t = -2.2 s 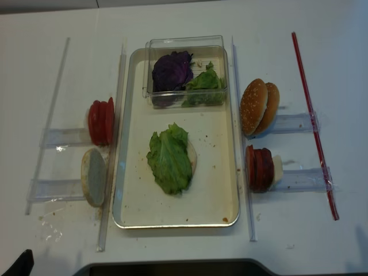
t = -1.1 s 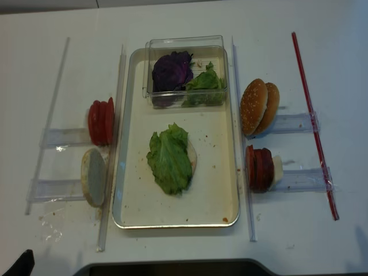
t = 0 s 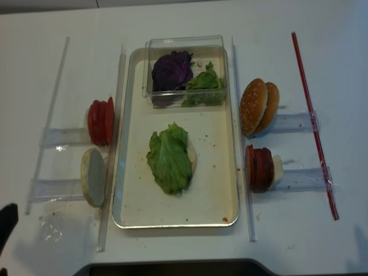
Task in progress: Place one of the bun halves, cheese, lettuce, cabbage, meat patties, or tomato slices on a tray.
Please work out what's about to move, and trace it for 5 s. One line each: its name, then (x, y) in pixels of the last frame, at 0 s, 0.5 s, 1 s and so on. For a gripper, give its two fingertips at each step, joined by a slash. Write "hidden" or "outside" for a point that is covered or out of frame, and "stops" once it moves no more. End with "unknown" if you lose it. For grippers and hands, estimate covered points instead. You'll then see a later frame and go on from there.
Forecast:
red tomato slice: (110, 121) (110, 121) (110, 121) (110, 121) (110, 121) (110, 121) (110, 121) (110, 121) (109, 121) (108, 122) (104, 99)
black robot gripper: (14, 205)/(5, 270) (40, 142)/(27, 188) (73, 89)/(66, 109) (99, 80)/(82, 83) (112, 99)/(84, 89) (118, 101)/(90, 95) (120, 106)/(93, 101) (125, 115)/(101, 111) (123, 121)/(103, 116) (114, 119)/(105, 117) (108, 95)/(101, 93)

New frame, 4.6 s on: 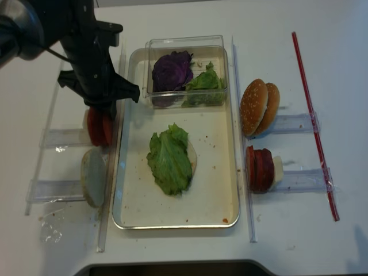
red tomato slice: (108, 122) (103, 94) (117, 87) (148, 108) (162, 128) (169, 140) (175, 150) (176, 152) (177, 150) stops
black robot gripper: (113, 119)/(105, 117) (107, 89)/(100, 87) (121, 81)/(115, 82) (150, 99)/(145, 103) (163, 118)/(158, 123) (169, 130)/(164, 136) (176, 141)/(170, 146) (178, 142)/(169, 150) (185, 121)/(172, 137) (186, 110)/(173, 126) (181, 105)/(168, 119)

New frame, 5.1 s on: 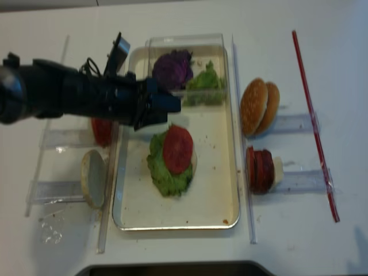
black robot gripper: (180, 105)/(167, 118) (155, 95)/(137, 102) (131, 85)/(108, 85) (108, 81)/(81, 76) (87, 86)/(61, 83) (64, 103)/(52, 111) (43, 157)/(37, 173) (36, 210)/(32, 240) (38, 236)/(17, 245) (44, 248)/(7, 238) (43, 247)/(7, 238)

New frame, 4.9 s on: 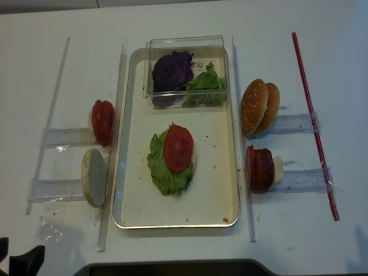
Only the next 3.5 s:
black robot gripper: (43, 247)/(7, 238) (43, 246)/(7, 238) (36, 247)/(5, 240) (28, 248)/(2, 242) (21, 248)/(0, 244) (25, 250)/(0, 246) stops

